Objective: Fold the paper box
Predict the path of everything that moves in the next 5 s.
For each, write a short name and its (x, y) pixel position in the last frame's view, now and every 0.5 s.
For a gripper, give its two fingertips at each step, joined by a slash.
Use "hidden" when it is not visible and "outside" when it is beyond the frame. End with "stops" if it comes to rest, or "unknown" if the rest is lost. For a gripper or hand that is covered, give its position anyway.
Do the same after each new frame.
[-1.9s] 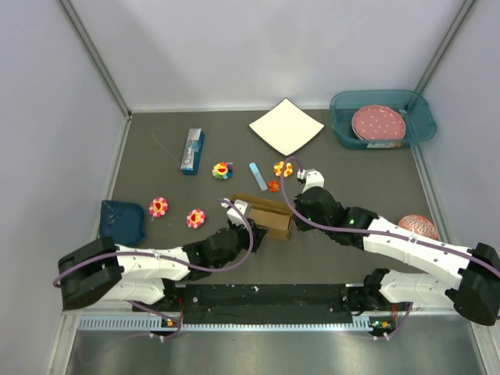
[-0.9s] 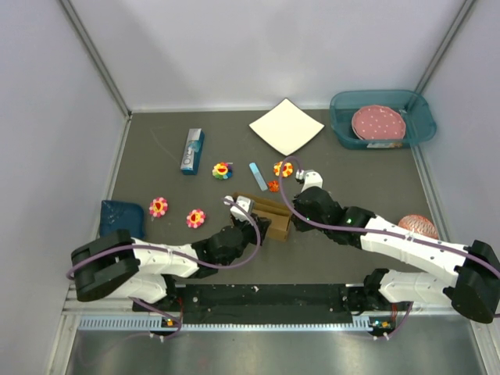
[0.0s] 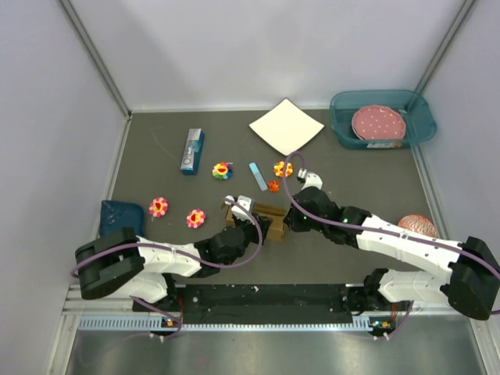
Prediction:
robot's left gripper: (268, 218)/(271, 219) (268, 218)/(271, 219) (262, 216)/(267, 218) (222, 210)/(231, 212) (200, 209)/(210, 209) (214, 203)/(225, 205) (216, 204)/(225, 206) (218, 203)/(224, 204) (217, 199)/(228, 204) (216, 204)/(225, 208) (222, 204)/(224, 205)

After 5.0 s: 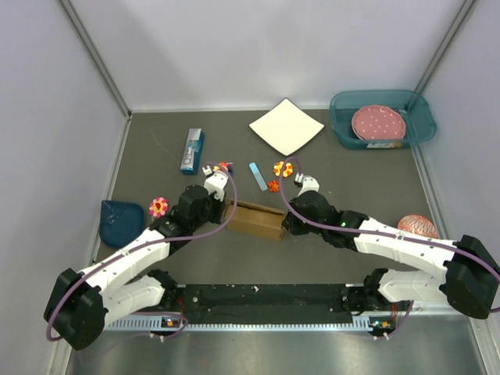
robot's left gripper: (223, 204)/(224, 205) (224, 206)/(224, 206) (223, 205)/(223, 205) (224, 204)/(224, 204) (228, 202)/(228, 202) (231, 204)/(231, 204) (230, 206)/(230, 206) (232, 212)/(232, 212) stops

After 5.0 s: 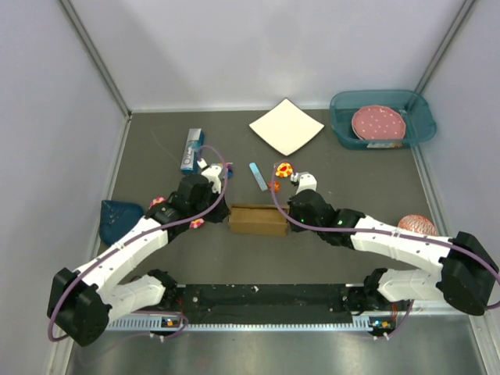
robot's left gripper: (230, 213)/(230, 213) (228, 214)/(228, 214) (227, 215)/(227, 215) (229, 214)/(229, 214) (229, 215)/(229, 215) (230, 215)/(230, 215) (218, 218)/(225, 219) (217, 203)/(220, 203) (232, 204)/(232, 204) (234, 210)/(234, 210) (233, 210)/(233, 210)
robot's right gripper: (288, 220)/(288, 220) (288, 219)/(288, 219) (288, 219)/(288, 219) (297, 229)/(303, 227) (290, 207)/(295, 205) (271, 212)/(274, 211) (269, 216)/(272, 215) (269, 215)/(271, 215) (269, 215)/(270, 215) (276, 216)/(278, 215) (289, 223)/(291, 223)

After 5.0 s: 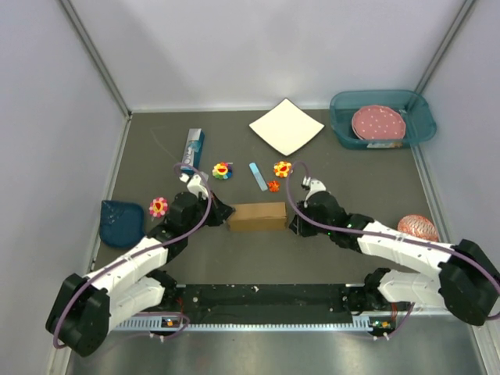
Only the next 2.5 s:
brown cardboard box: (257, 216) (257, 216) (256, 216) (255, 227) (254, 235) (254, 236)
robot's left gripper: (233, 210)/(233, 210) (234, 210)/(234, 210) (233, 209)/(233, 209) (238, 226)/(238, 226) (223, 224)/(229, 224) (201, 230)/(222, 223)
robot's right gripper: (289, 226)/(291, 225) (289, 210)/(291, 210) (278, 213)/(279, 212) (276, 233)/(277, 232) (285, 231)/(296, 229) (291, 231)/(304, 231)

